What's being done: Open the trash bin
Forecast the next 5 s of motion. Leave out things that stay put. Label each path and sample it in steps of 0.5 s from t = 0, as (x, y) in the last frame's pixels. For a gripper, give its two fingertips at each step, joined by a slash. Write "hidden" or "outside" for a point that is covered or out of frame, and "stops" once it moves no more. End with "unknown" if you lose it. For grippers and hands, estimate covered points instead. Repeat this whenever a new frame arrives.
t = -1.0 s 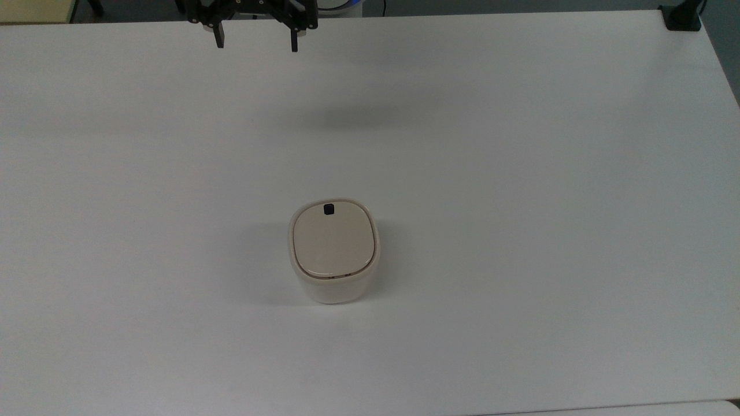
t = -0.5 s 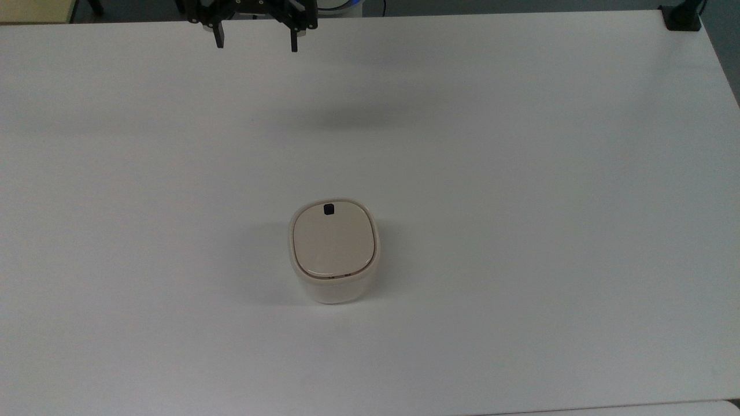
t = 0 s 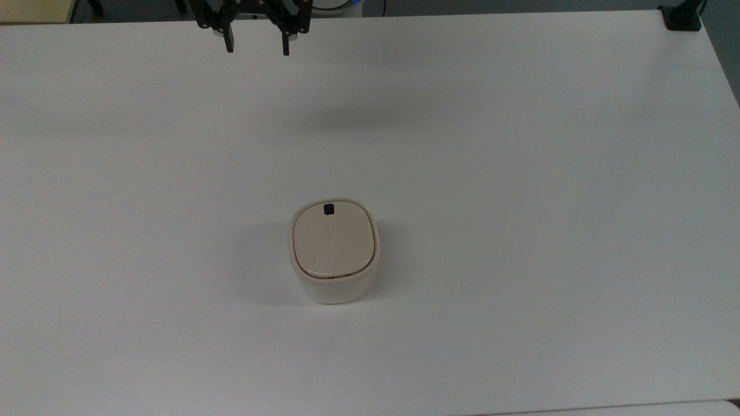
gripper: (236, 49)/(285, 52) (261, 54)/(261, 54) (260, 66)/(260, 66) (270, 117)/(271, 117) (304, 176)/(305, 176) (332, 221)/(333, 221) (348, 225)/(348, 225) (338, 226)/(339, 226) (330, 217)/(331, 217) (296, 138)/(296, 138) (262, 70)/(264, 70)

